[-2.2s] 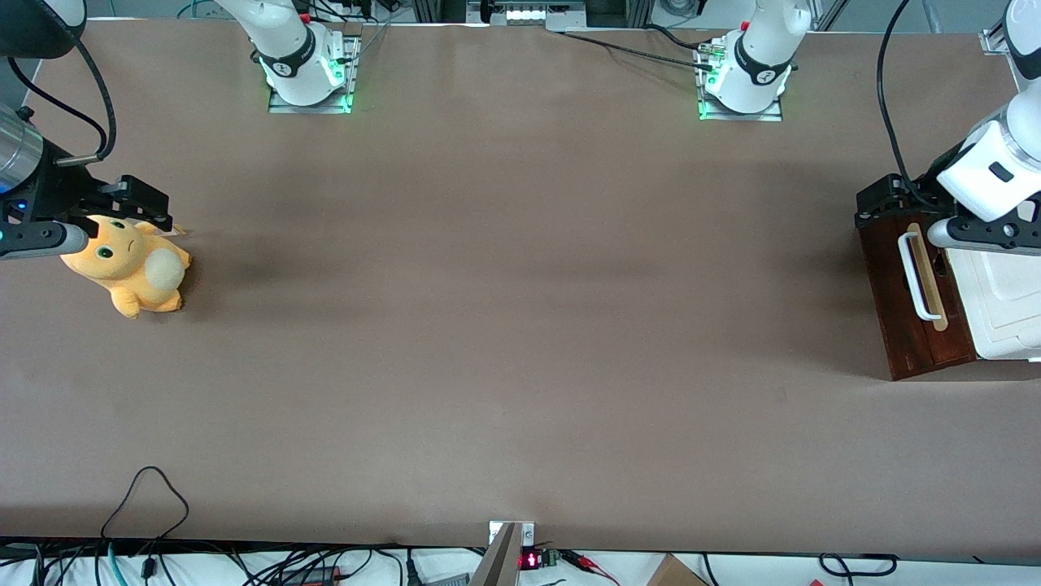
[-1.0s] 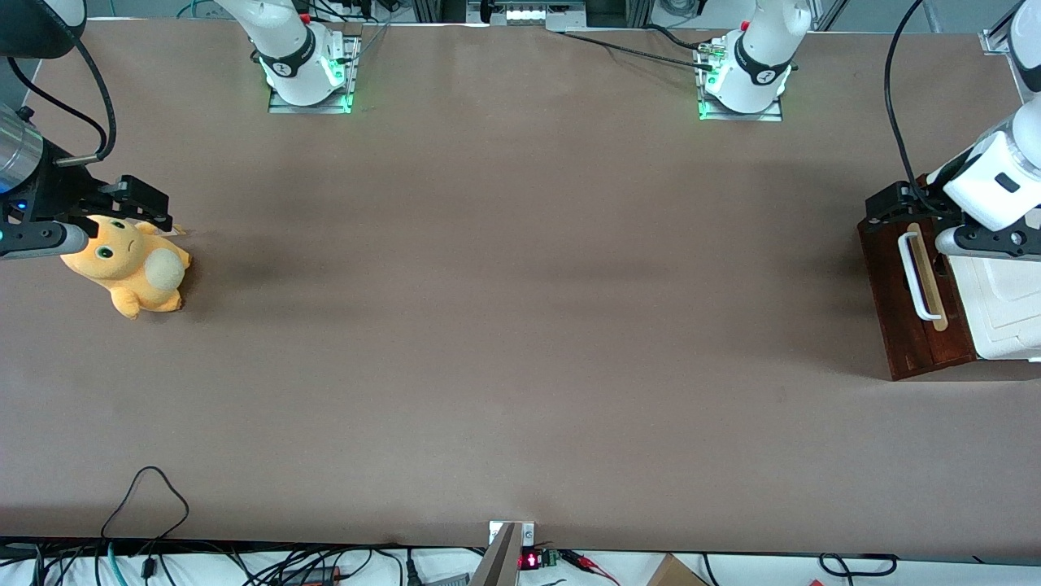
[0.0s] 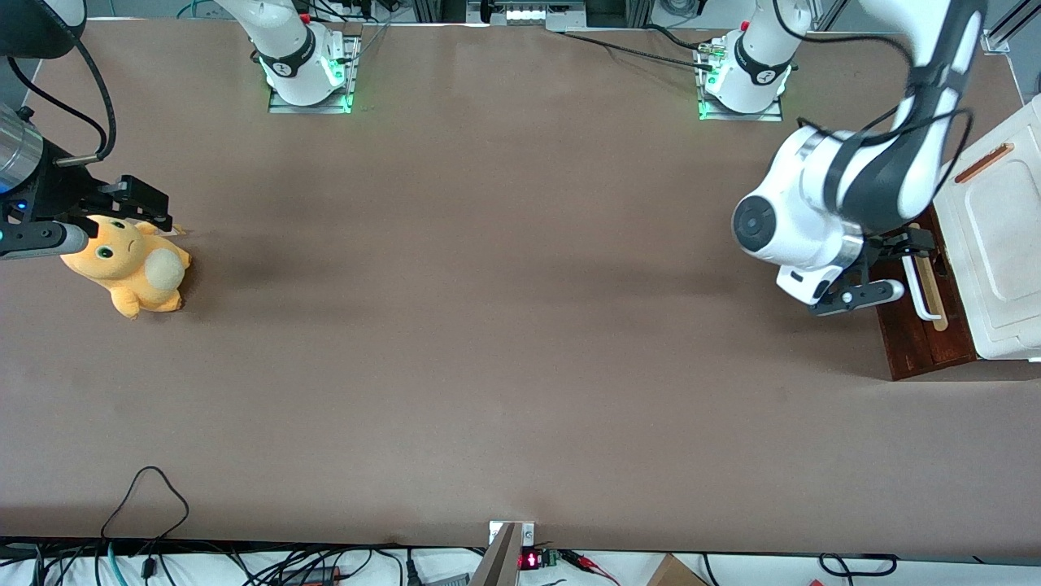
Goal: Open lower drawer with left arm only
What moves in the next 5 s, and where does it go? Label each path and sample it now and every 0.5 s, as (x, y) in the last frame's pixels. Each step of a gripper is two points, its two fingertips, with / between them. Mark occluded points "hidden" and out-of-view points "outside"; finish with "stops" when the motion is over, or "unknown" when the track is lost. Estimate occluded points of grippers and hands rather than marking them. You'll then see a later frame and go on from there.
gripper: (868, 268)/(925, 252) (869, 277)/(911, 263) (892, 278)/(927, 266) (894, 273)/(927, 263) (901, 274)/(932, 264) (910, 273)/(932, 265) (910, 270)/(931, 262) (912, 270)/(929, 262) (922, 272)/(938, 265) stops

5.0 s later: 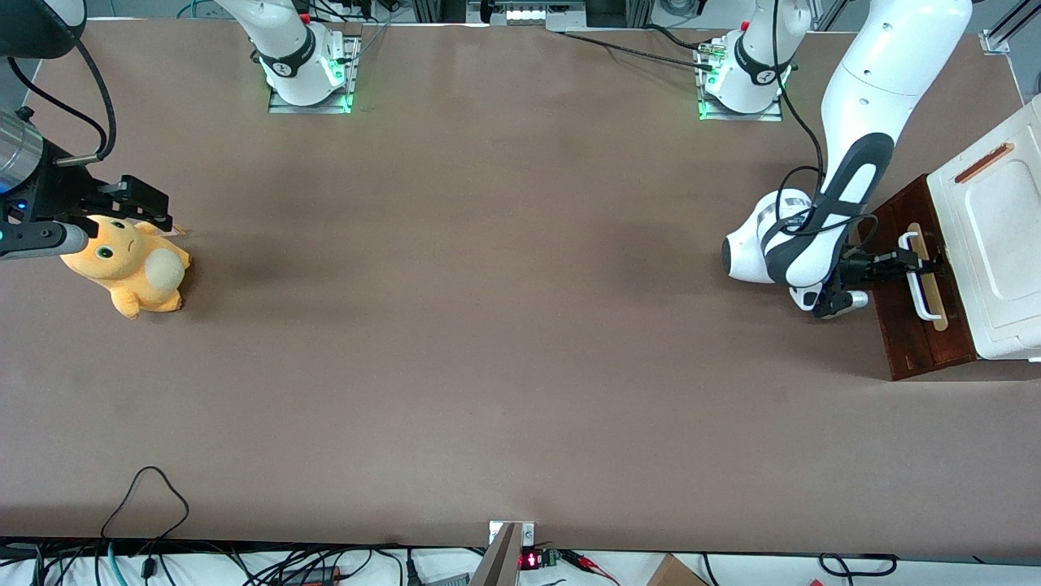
wooden drawer with white handle: (966, 277) (966, 277) (966, 277) (966, 277) (958, 277) (919, 277) stops
gripper: (921, 273)/(935, 267) (923, 272)/(934, 268) (924, 272)/(932, 268) (926, 272)/(932, 269) (917, 273)/(923, 271) (869, 275)/(875, 272) (860, 279)/(868, 275) (820, 286)/(856, 273) (801, 290)/(859, 276) (821, 257)/(886, 254) (845, 239)/(908, 242)

